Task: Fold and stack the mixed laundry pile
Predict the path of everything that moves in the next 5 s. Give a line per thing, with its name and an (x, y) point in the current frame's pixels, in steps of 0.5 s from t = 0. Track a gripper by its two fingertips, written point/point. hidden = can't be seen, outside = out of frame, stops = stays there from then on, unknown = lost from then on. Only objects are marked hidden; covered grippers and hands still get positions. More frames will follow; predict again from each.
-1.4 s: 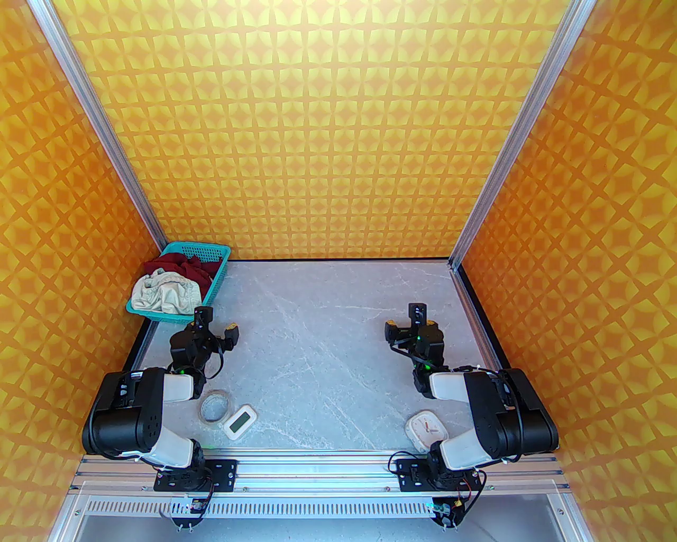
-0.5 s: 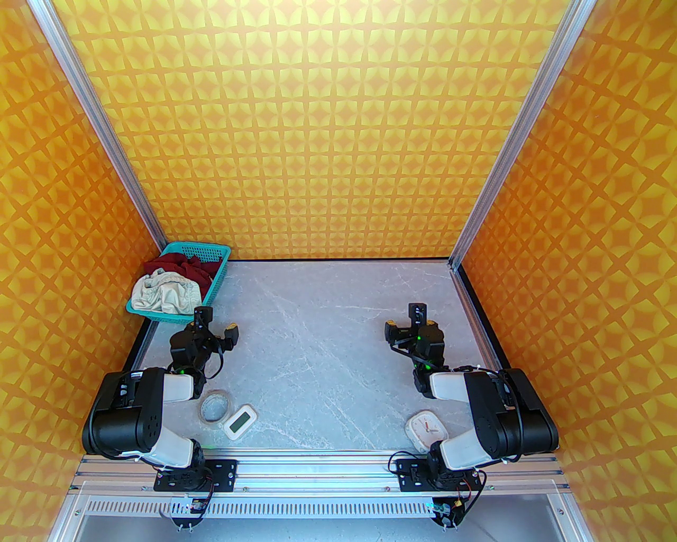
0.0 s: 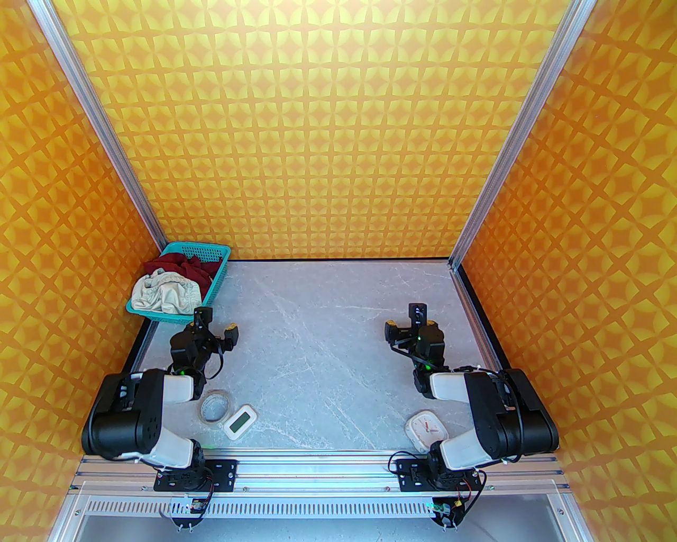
cream shorts: (167, 293) (167, 293) (167, 293) (167, 293) (171, 284) (251, 285) (293, 310) (321, 339) (326, 349) (318, 350) (315, 354)
left gripper: (231, 325)/(234, 325) (209, 306)/(217, 311) (188, 288)/(200, 297) (175, 278)/(184, 286) (169, 257)/(172, 261) (242, 237)/(246, 241) (290, 276)/(293, 279) (326, 327)/(328, 332) (325, 345)/(326, 349) (304, 331)/(306, 335) (303, 325)/(304, 329)
right gripper: (389, 323)/(392, 322) (375, 325)/(377, 323) (361, 327)/(362, 324) (349, 328)/(350, 324) (354, 321)/(355, 317) (366, 313)/(367, 309) (368, 326)/(369, 322) (367, 344)/(368, 340) (363, 360)/(364, 356) (351, 368)/(352, 363) (347, 367)/(345, 360)

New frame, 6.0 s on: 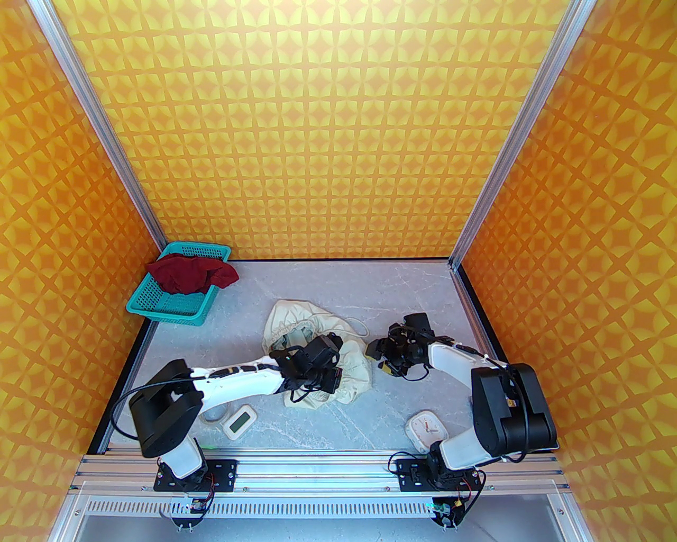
cream shorts: (316, 351) (311, 356) (306, 353) (296, 320) (306, 246) (311, 281) (312, 274) (328, 299) (338, 332) (338, 334) (338, 340)
left gripper: (338, 379)/(338, 383) (311, 327)/(312, 331) (305, 317)/(306, 321) (289, 274)/(290, 278) (263, 206)/(266, 211) (274, 214)/(275, 219) (279, 229)/(280, 233) (281, 335)/(282, 340) (295, 342)/(295, 346) (301, 324)/(301, 328) (299, 327)/(299, 332)
right gripper: (384, 371)/(367, 353) (387, 367)/(371, 345) (345, 385)/(328, 371) (332, 330)/(332, 326) (388, 239)/(388, 235) (386, 237)/(386, 233) (386, 248)/(388, 244) (390, 327)/(391, 322) (373, 352)/(374, 348) (356, 356)/(356, 351) (377, 347)/(374, 341)

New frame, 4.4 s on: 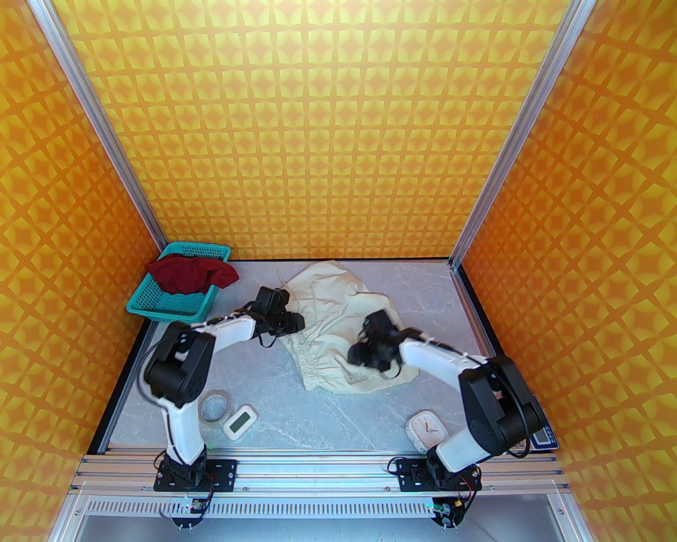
cream shorts: (338, 332) (338, 338) (338, 341) (337, 339) (335, 333) (334, 327) (334, 323) (332, 319) (320, 334) (339, 240) (325, 314)
left gripper: (301, 323)/(301, 327) (299, 326)/(299, 331) (297, 352)/(297, 357) (297, 378)/(297, 382) (296, 369)/(296, 373) (294, 352)/(294, 357) (293, 342)/(293, 346) (289, 326)/(289, 330) (288, 270)/(289, 275) (276, 240)/(277, 244) (279, 380)/(279, 384)
right gripper: (350, 358)/(351, 354) (371, 349)/(369, 343) (393, 359)/(383, 349) (399, 384)/(386, 371) (395, 372)/(385, 360) (394, 345)/(387, 334) (393, 331)/(389, 324) (397, 313)/(397, 309) (403, 287)/(403, 282) (420, 242)/(421, 238) (393, 367)/(388, 360)

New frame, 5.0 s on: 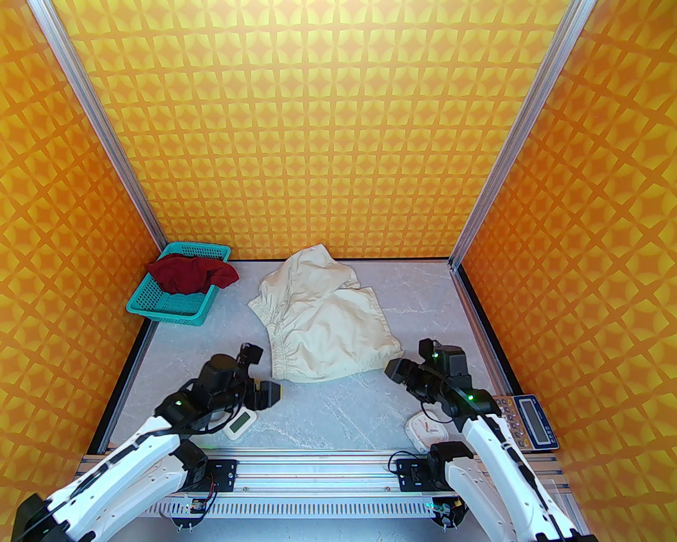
cream shorts: (324, 320) (324, 320) (326, 339) (329, 353) (330, 354) (330, 354) (330, 354) (329, 352) (328, 350) (328, 350) (329, 343)
white square analog clock: (427, 431) (427, 431) (427, 431) (427, 431) (427, 431) (427, 431) (427, 431) (427, 431) (427, 431) (428, 426) (446, 430)
left gripper: (279, 390)/(279, 394) (301, 359)/(301, 364) (307, 375)/(307, 379) (311, 355)/(311, 359) (308, 315)/(308, 319) (298, 306)/(298, 310) (290, 312)/(290, 316) (283, 326)/(283, 330) (277, 354)/(277, 358) (286, 395)/(286, 399) (287, 390)/(287, 395)
right gripper: (391, 376)/(386, 368) (375, 355)/(369, 350) (376, 371)/(370, 365) (373, 356)/(369, 350) (364, 337)/(362, 332) (356, 344)/(355, 339) (357, 354)/(355, 348) (374, 368)/(369, 361) (401, 392)/(386, 378) (403, 409)/(384, 394) (400, 394)/(392, 386)

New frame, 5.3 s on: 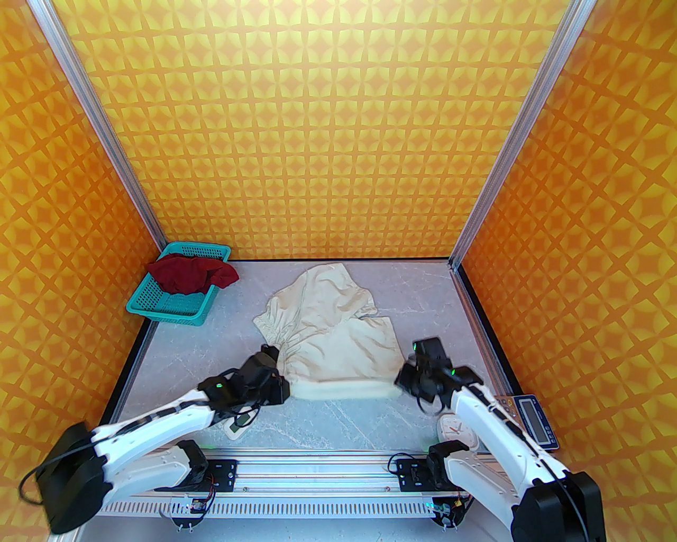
cream shorts: (330, 339) (328, 319) (325, 314) (322, 309) (320, 314) (320, 330) stops
left gripper: (288, 387)/(288, 392) (285, 345)/(285, 350) (287, 332)/(287, 337) (288, 319)/(288, 323) (286, 319)/(286, 323) (279, 334)/(279, 338) (278, 336)/(278, 340) (277, 336)/(277, 340) (273, 345)/(273, 350) (267, 354)/(267, 358) (262, 353)/(262, 357)
right gripper: (399, 384)/(397, 380) (386, 334)/(385, 330) (369, 318)/(368, 313) (352, 301)/(351, 297) (351, 304)/(348, 299) (368, 330)/(362, 323) (389, 345)/(380, 337) (388, 349)/(386, 344) (385, 359)/(377, 353) (381, 363)/(371, 356) (383, 352)/(382, 348)

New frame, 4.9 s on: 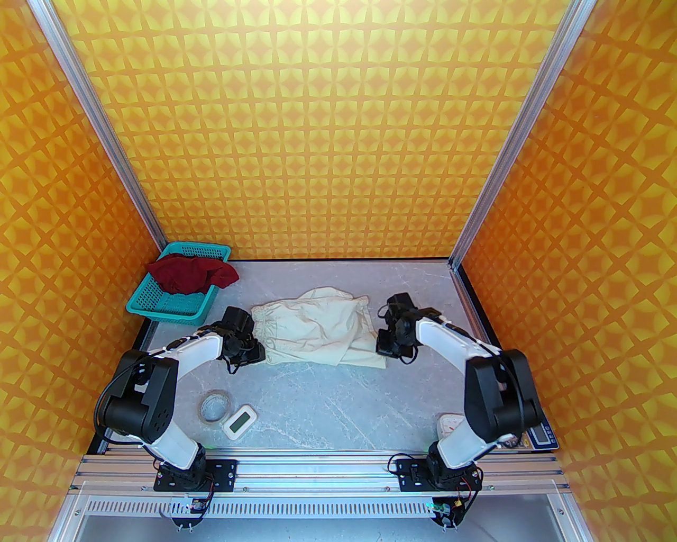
left gripper: (262, 354)/(262, 358) (260, 351)/(260, 356) (262, 329)/(262, 333) (270, 317)/(270, 321) (268, 317)/(268, 321) (266, 318)/(266, 322) (270, 312)/(270, 317) (243, 317)/(244, 324) (241, 326)/(232, 341) (246, 332)/(232, 356) (259, 324)/(248, 353)
right gripper: (379, 353)/(378, 348) (394, 350)/(392, 346) (378, 347)/(377, 343) (360, 337)/(359, 333) (363, 320)/(361, 316) (365, 303)/(364, 299) (361, 287)/(360, 283) (299, 339)/(293, 329) (280, 352)/(277, 335) (277, 359)/(275, 333) (286, 354)/(284, 328)

